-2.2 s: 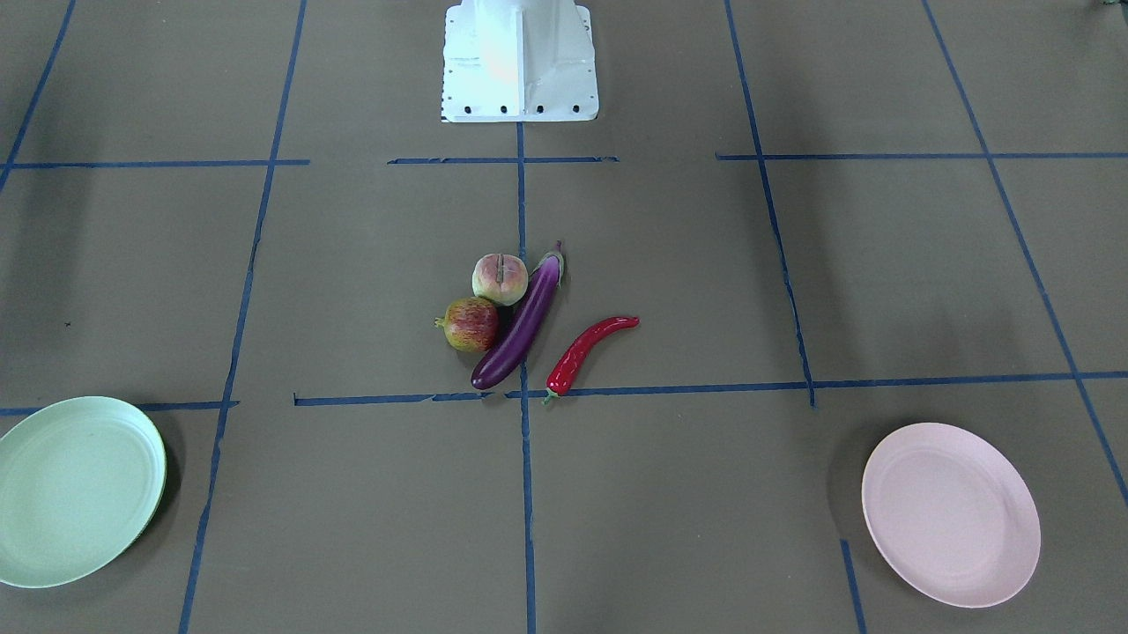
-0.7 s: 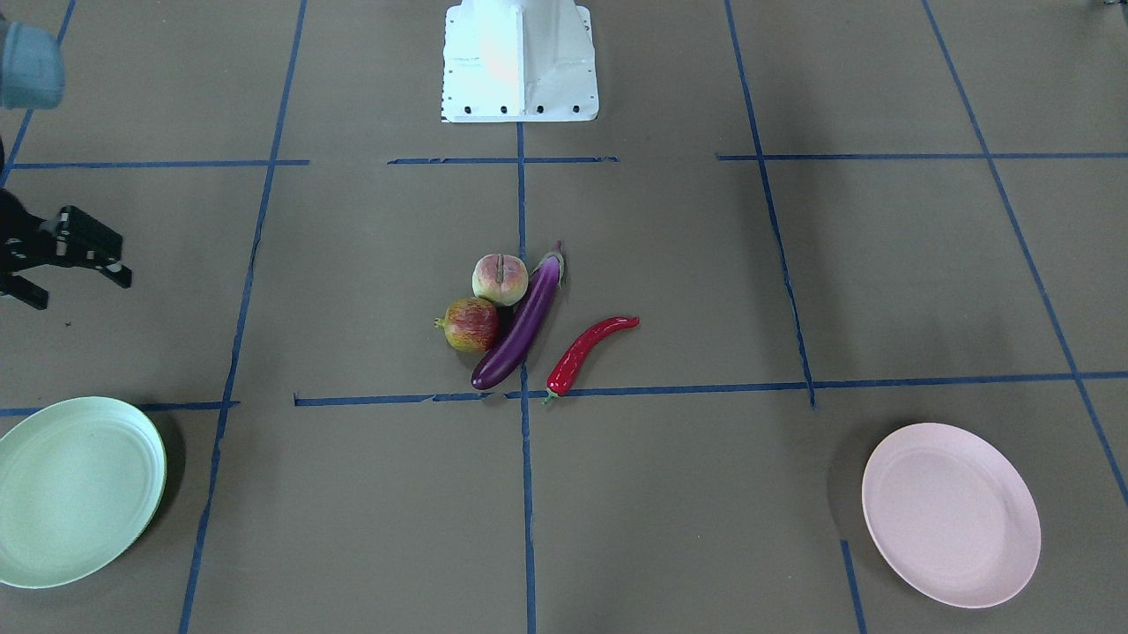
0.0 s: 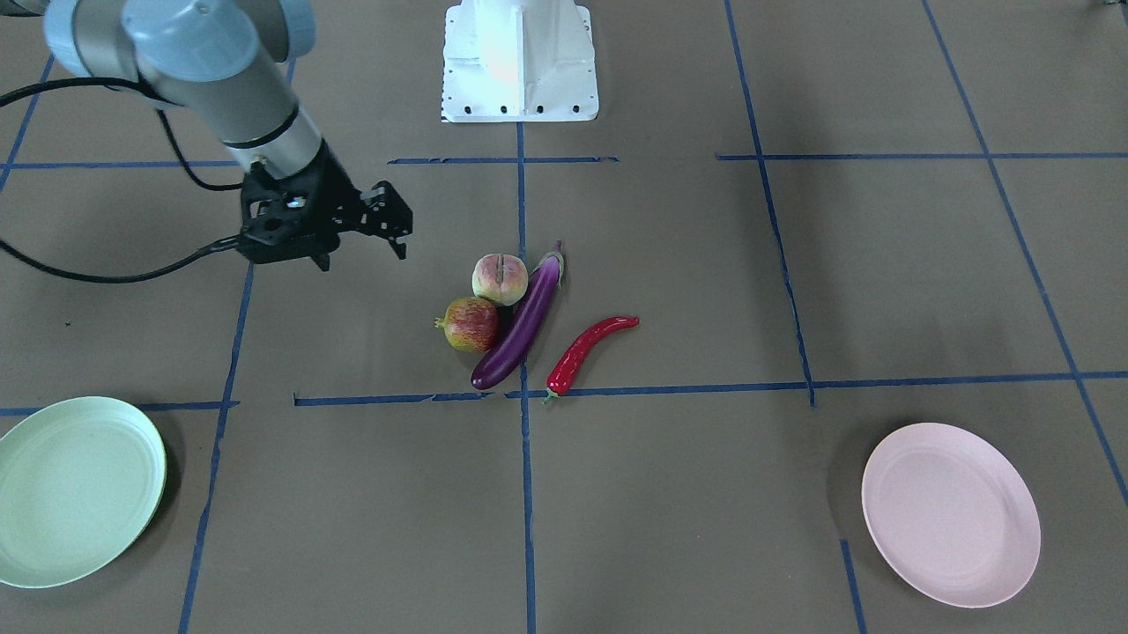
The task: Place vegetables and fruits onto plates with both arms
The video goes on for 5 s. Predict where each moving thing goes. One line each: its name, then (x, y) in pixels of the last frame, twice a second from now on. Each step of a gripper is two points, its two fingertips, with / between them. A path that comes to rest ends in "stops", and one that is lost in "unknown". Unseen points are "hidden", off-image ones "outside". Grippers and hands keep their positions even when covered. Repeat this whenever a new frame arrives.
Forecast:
pale pink peach: (499, 278) (499, 278) (499, 278) (499, 278) (499, 278) (499, 278) (497, 269) (429, 290) (265, 370) (101, 451) (61, 479)
robot's right gripper: (409, 252)/(339, 263) (518, 228)/(450, 230) (539, 255)/(474, 254) (540, 275)/(477, 273) (532, 280)/(470, 277) (529, 280)/(469, 277) (525, 260)/(473, 257) (453, 268)/(393, 268) (276, 349)/(205, 362) (130, 433)/(58, 456) (82, 472)/(15, 499)

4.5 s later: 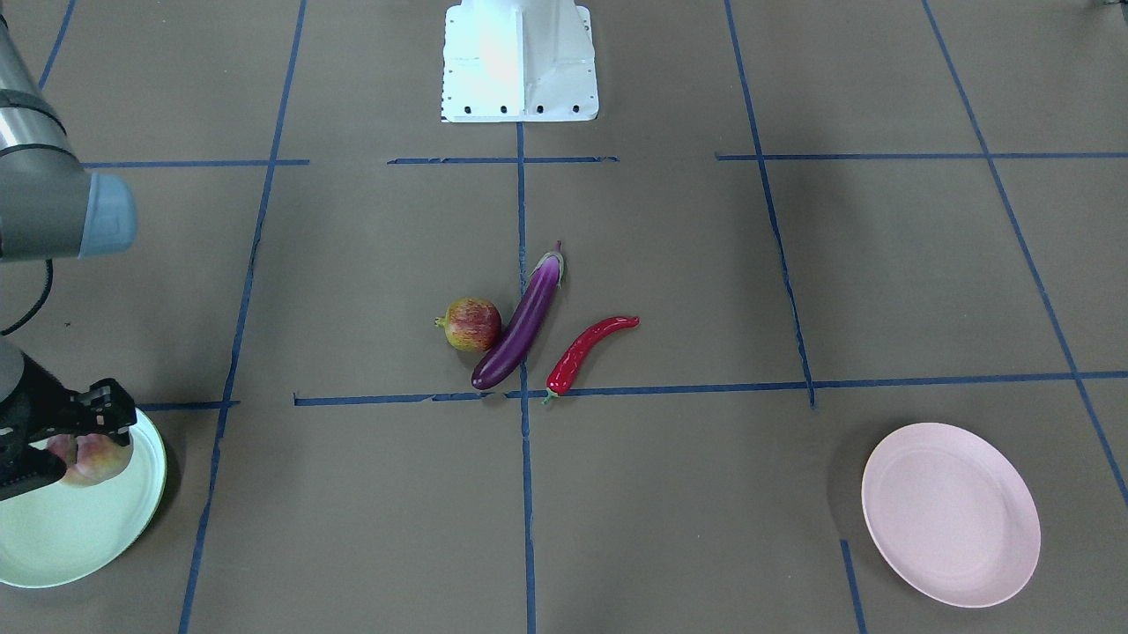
pale pink peach: (90, 456) (59, 480) stops
purple eggplant: (522, 324) (522, 324) (522, 324) (522, 324) (522, 324) (522, 324) (522, 324) (523, 324) (531, 320) (581, 332) (778, 401)
robot's left gripper: outside outside outside (1104, 279)/(1033, 257) (871, 299)/(808, 278) (674, 281)/(612, 269) (584, 292)/(527, 287) (574, 290)/(523, 286) (557, 286)/(533, 284) (608, 269)/(586, 270) (755, 344)/(738, 356)
robot's right gripper: (124, 438)/(52, 461) (81, 473)/(15, 500) (87, 470)/(7, 503) (38, 457)/outside outside outside stops

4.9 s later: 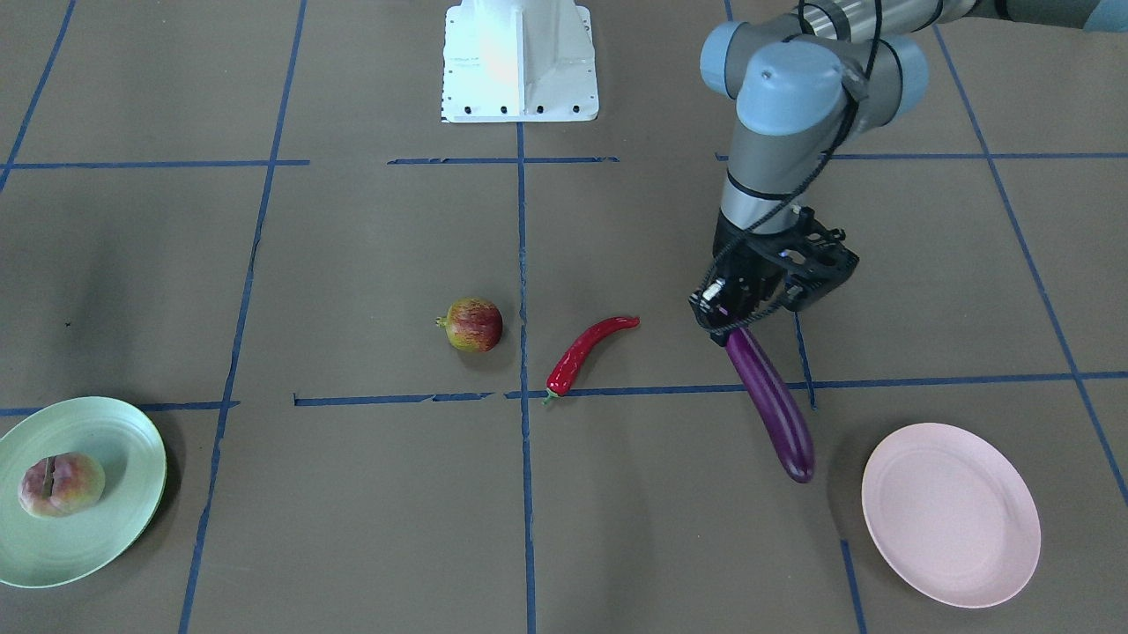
red pomegranate: (471, 324) (471, 324) (471, 324) (471, 324) (471, 324) (471, 324) (471, 324) (471, 324) (471, 324) (463, 343) (388, 395)
purple eggplant: (767, 394) (872, 452) (978, 510) (1024, 536) (1018, 533) stops
robot's left gripper: (736, 332)/(719, 343) (912, 433)/(896, 449) (996, 470)/(977, 482) (1022, 458)/(964, 482) (1052, 422)/(987, 437) (1055, 385)/(990, 390) stops
robot's right gripper: outside (18, 412)/outside (82, 396)/outside (131, 381)/(51, 404) (250, 341)/(178, 357) (432, 293)/(360, 299) (518, 299)/(450, 301) (512, 306)/(447, 310) (510, 310)/(448, 313) (505, 321)/(454, 324) (401, 384)/(338, 393)

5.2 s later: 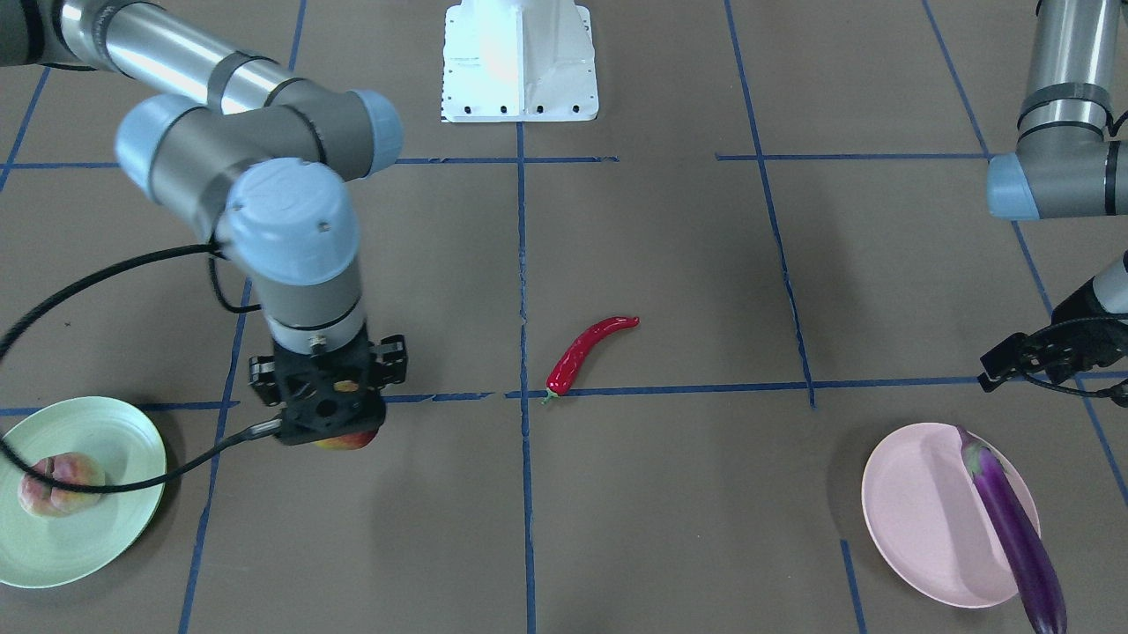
pale pink peach: (62, 484) (62, 484) (61, 485) (49, 491) (36, 498) stops
red pomegranate: (342, 421) (221, 436) (109, 449) stops
red chili pepper: (583, 350) (583, 350) (583, 350) (583, 350) (583, 350) (583, 350) (583, 350) (580, 352) (576, 354) (725, 413) (908, 480)
robot's left gripper: (1047, 379)/(984, 386) (1045, 379)/(982, 386) (1044, 379)/(981, 386) (1043, 379)/(980, 385) (946, 370)/(882, 369) (744, 348)/(682, 334) (635, 362)/(574, 348) (603, 375)/(549, 365) (585, 374)/(567, 372) (739, 433)/(719, 438) (927, 499)/(908, 508)
robot's right gripper: (310, 417)/(242, 434) (161, 436)/(92, 460) (115, 423)/(49, 445) (108, 425)/(41, 447) (127, 419)/(42, 443) (78, 394)/outside (69, 368)/outside (69, 367)/outside (70, 368)/outside (76, 367)/outside (90, 364)/(5, 387)

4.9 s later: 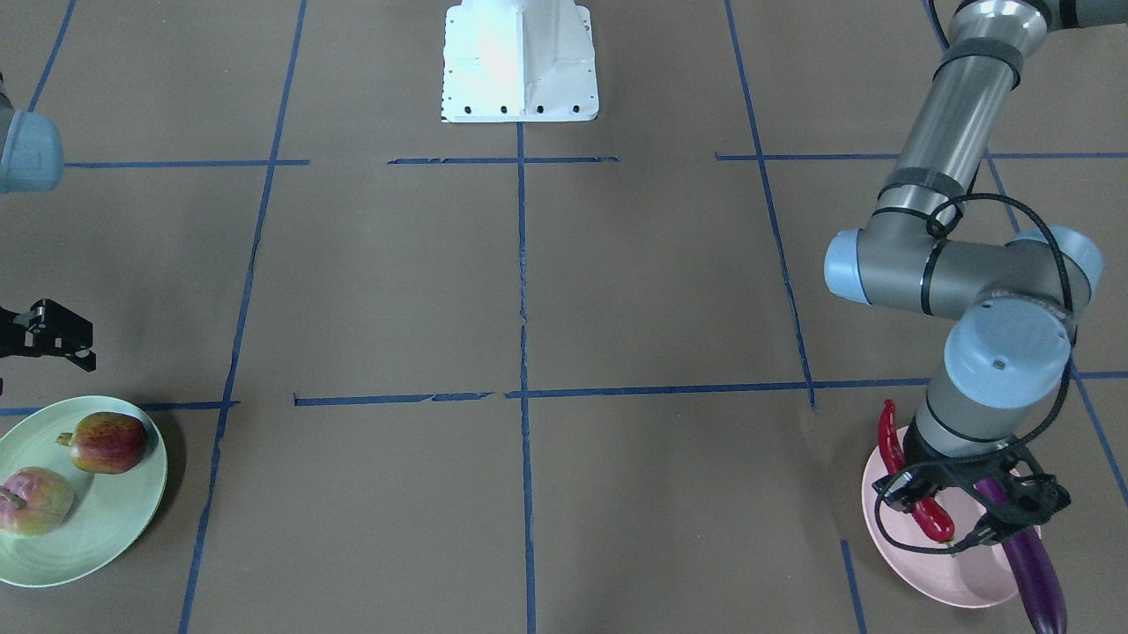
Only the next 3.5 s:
robot's left gripper: (918, 495)/(900, 505) (957, 509)/(918, 524) (1059, 466)/(985, 470) outside outside outside outside outside
robot's right gripper: (89, 364)/(4, 388) (93, 363)/(9, 386) (86, 351)/(2, 374) (27, 318)/outside outside outside outside outside

